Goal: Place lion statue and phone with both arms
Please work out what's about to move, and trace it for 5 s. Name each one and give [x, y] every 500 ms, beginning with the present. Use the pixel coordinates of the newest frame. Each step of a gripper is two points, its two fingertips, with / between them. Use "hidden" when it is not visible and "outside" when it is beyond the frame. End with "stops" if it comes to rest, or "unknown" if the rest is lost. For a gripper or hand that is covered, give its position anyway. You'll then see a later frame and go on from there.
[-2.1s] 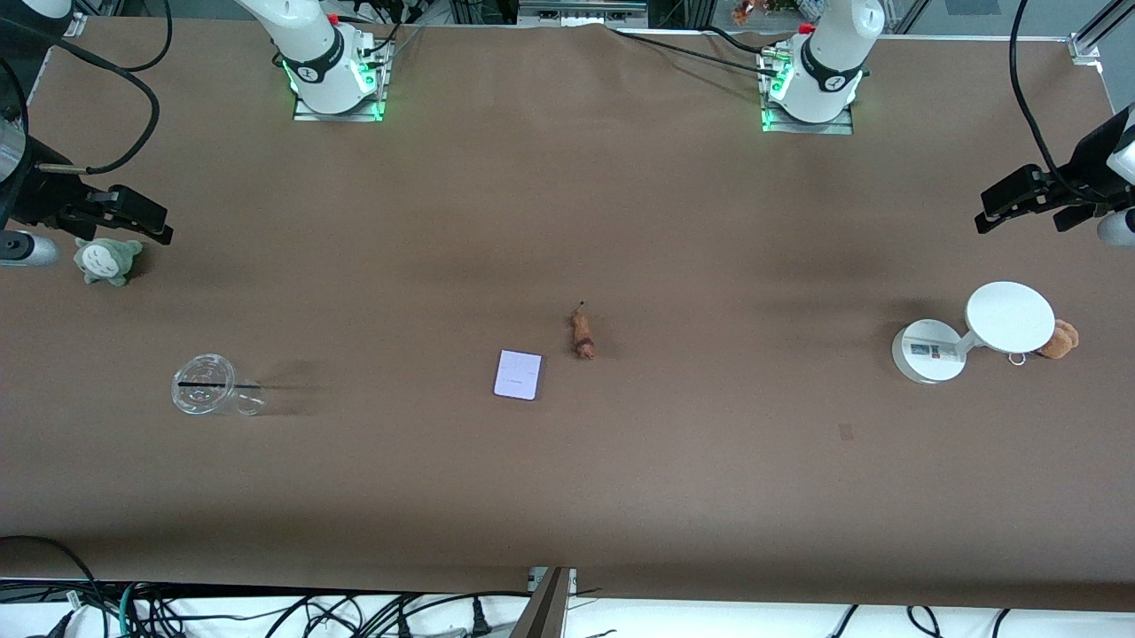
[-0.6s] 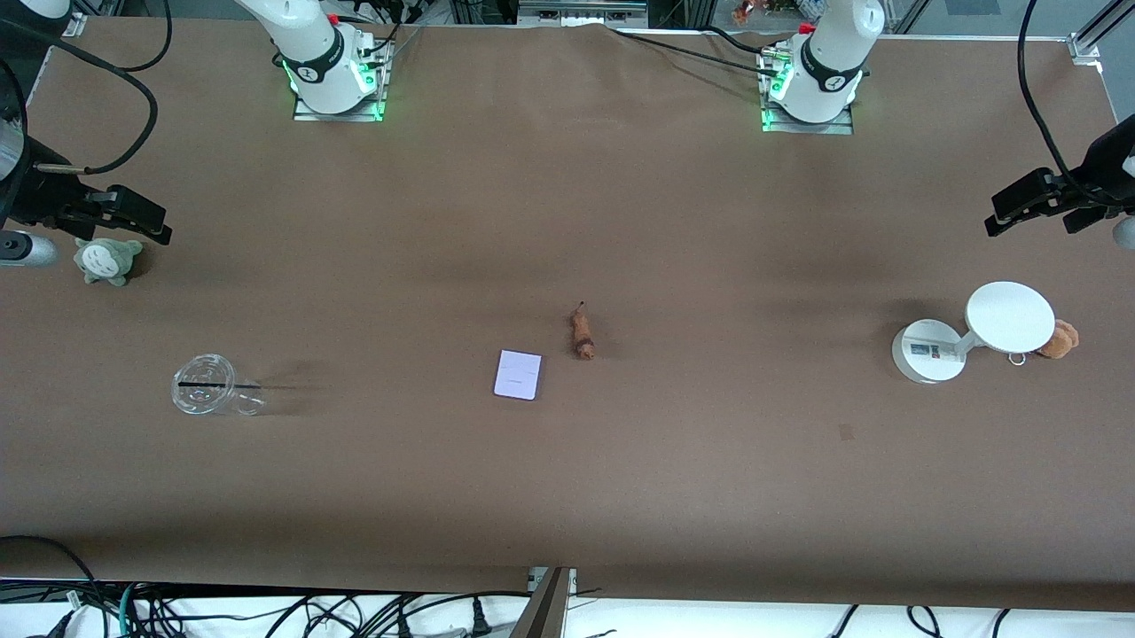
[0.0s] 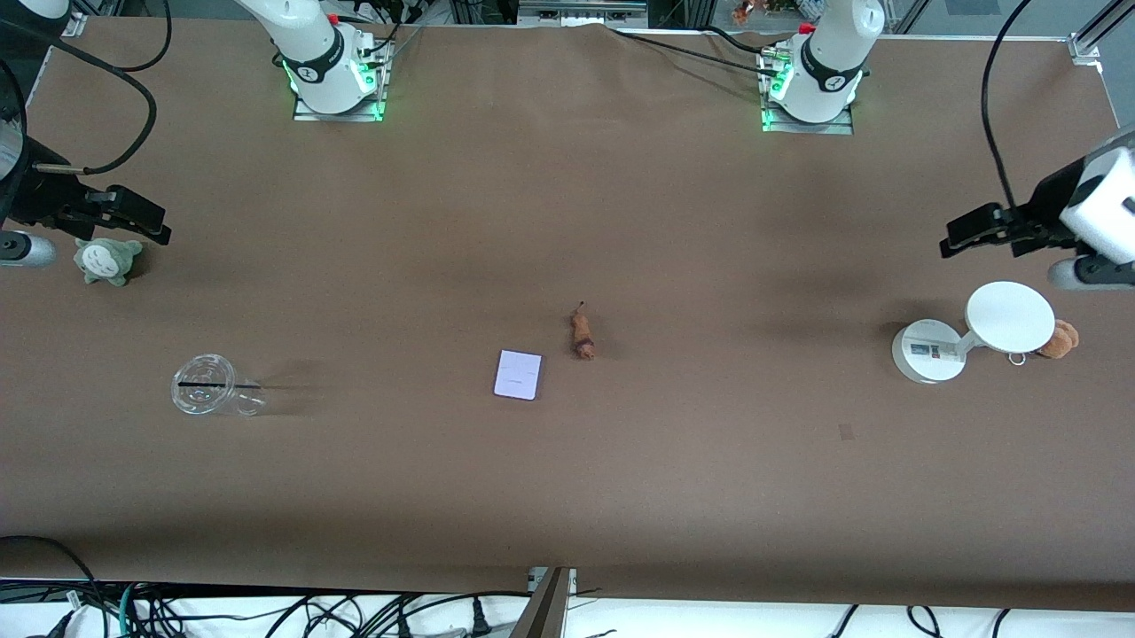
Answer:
small brown lion statue: [582, 331] [582, 331] hidden hidden hidden hidden hidden hidden [766, 358] [827, 355] [837, 362]
robot's left gripper: [945, 250]/[1012, 249] [827, 283]/[890, 279] [669, 342]/[724, 331] [561, 347]/[608, 332] [550, 349]/[595, 334] [557, 350]/[594, 337] [575, 359]/[593, 354] [647, 388]/[666, 386] [753, 384]/[773, 384] [807, 371]/[826, 372] [820, 378]/[840, 380]
robot's right gripper: [94, 234]/[164, 238] [92, 234]/[161, 238] [90, 234]/[160, 239] [89, 234]/[159, 239] [96, 239]/[164, 244] [122, 257]/[187, 262] [173, 280]/[236, 283] [333, 338]/[386, 348] [449, 348]/[497, 358] [482, 361]/[528, 368] [497, 367]/[542, 372]

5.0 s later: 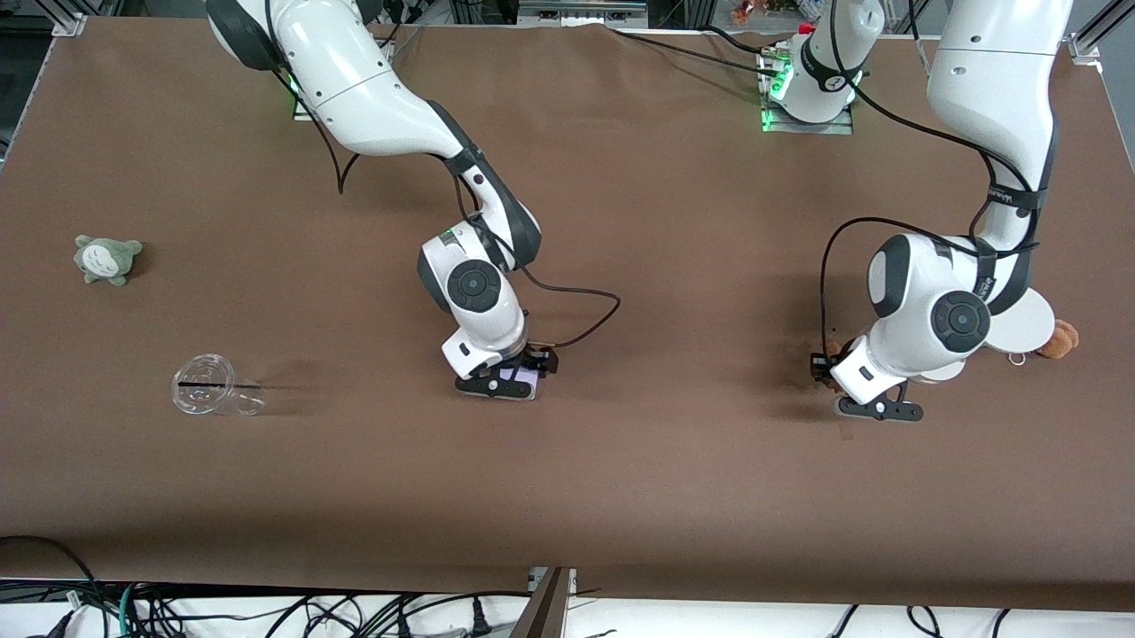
lavender folded phone: [518, 374] [511, 381] [502, 389] [412, 413] [337, 415] [316, 409] [307, 406] hidden hidden hidden hidden
robot's left gripper: [818, 377]/[837, 379] [830, 382]/[849, 385] [827, 382]/[846, 385] [826, 386]/[845, 388] [819, 385]/[858, 390] [823, 385]/[872, 392] [890, 343]/[951, 350] [991, 306]/[1063, 311] [1032, 294]/[1104, 295] [1054, 268]/[1130, 269] [1068, 264]/outside
robot's right gripper: [497, 367]/[542, 373] [495, 369]/[538, 373] [481, 385]/[521, 389] [382, 410]/[426, 413] [310, 408]/[354, 406] [291, 404]/[334, 402] [282, 403]/[325, 400] [283, 402]/[327, 399] [313, 415]/[363, 406] [277, 395]/[336, 385] [154, 321]/[224, 319]

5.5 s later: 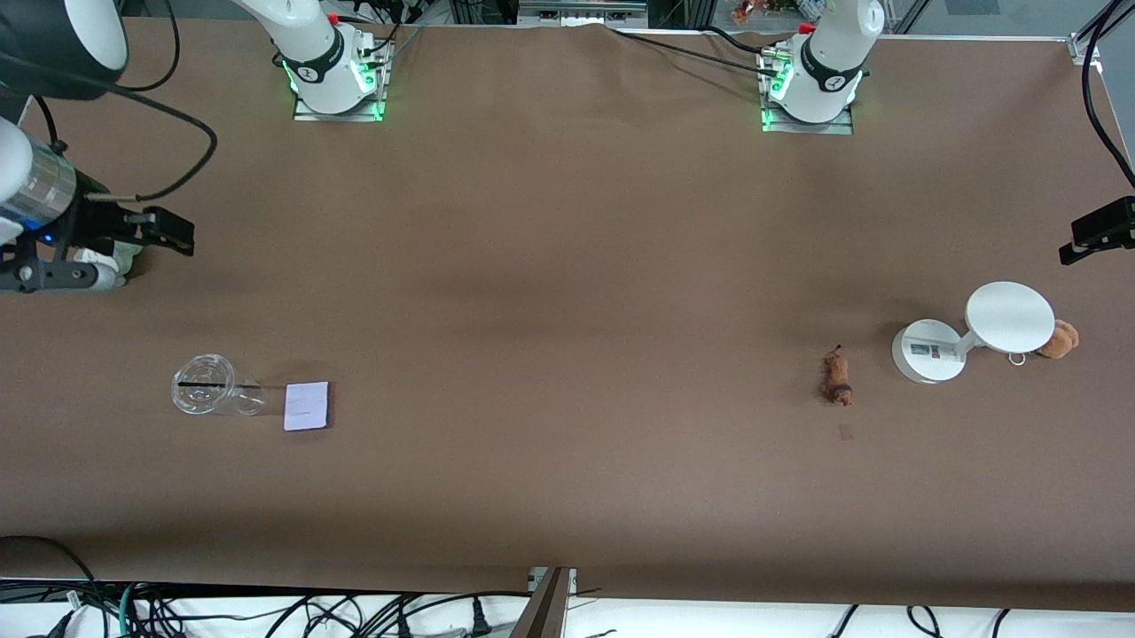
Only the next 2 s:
robot's left gripper: [1063, 258]/outside [1058, 250]/outside [1047, 256]/[1121, 255] stops
robot's right gripper: [115, 250]/[187, 250] [52, 207]/[127, 206] [63, 208]/[137, 206] [66, 203]/[137, 203] [82, 203]/[152, 202]

